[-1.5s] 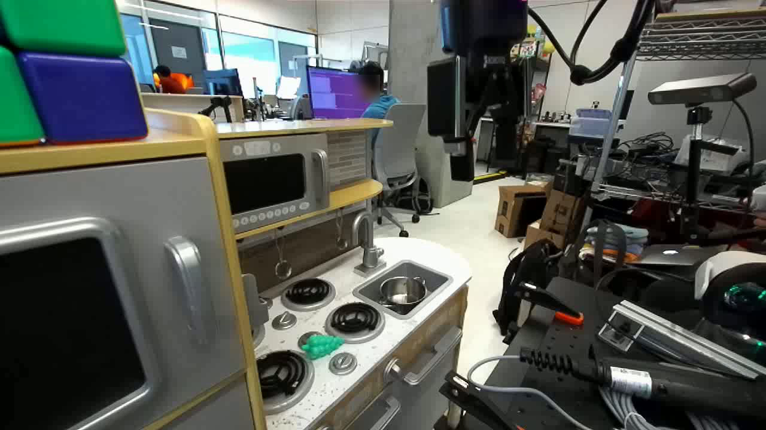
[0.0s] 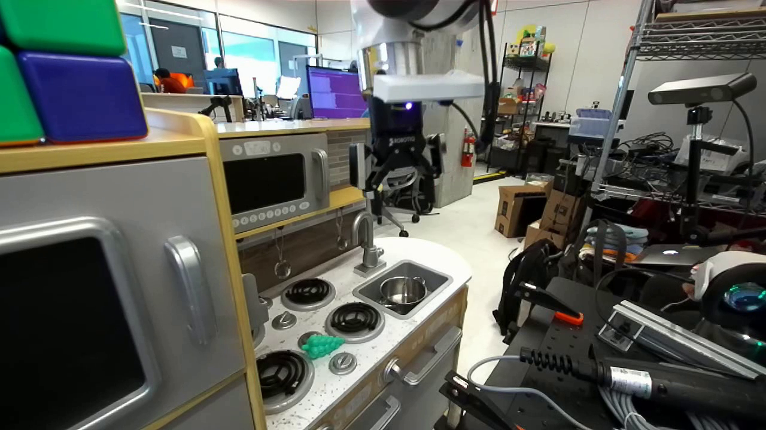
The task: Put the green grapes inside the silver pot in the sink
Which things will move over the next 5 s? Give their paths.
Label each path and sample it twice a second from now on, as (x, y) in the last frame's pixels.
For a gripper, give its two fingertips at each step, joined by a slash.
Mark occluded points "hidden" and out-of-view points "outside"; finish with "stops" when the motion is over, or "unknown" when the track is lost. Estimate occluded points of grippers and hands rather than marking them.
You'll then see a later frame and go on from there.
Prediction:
gripper: (431, 201)/(383, 213) (388, 223)/(343, 231) (385, 231)/(340, 238) (418, 274)/(387, 295) (426, 259)/(407, 285) (429, 260)/(421, 288) (410, 256)/(414, 284) (371, 270)/(371, 302) (366, 275)/(360, 306) (348, 275)/(342, 307) (321, 303)/(317, 340)

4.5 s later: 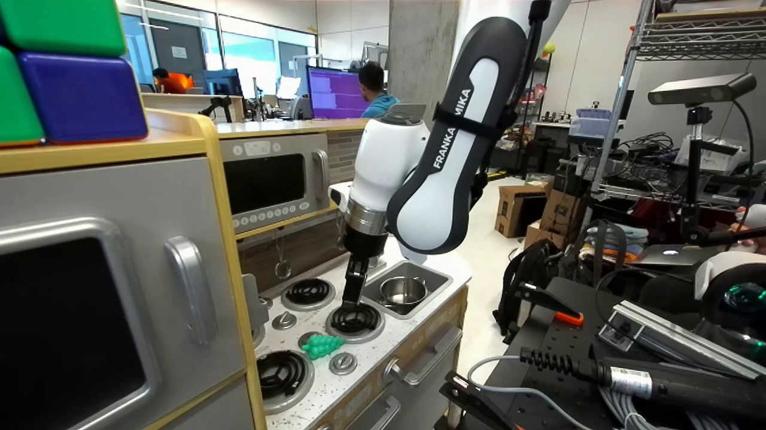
green toy grapes: (322, 345) (322, 345) (322, 345) (322, 345) (323, 344) (325, 341) (329, 334) (381, 283) (405, 263) (416, 253) (407, 283)
gripper: (351, 274)/(345, 306) (321, 303)/(316, 339) (323, 306)/(320, 342) (324, 315)/(326, 351) (323, 323)/(324, 358) (324, 333)/(324, 349) (326, 330)/(324, 345) (375, 279)/(369, 290) (420, 252)/(412, 261) (421, 252)/(412, 261) (413, 254)/(402, 266)

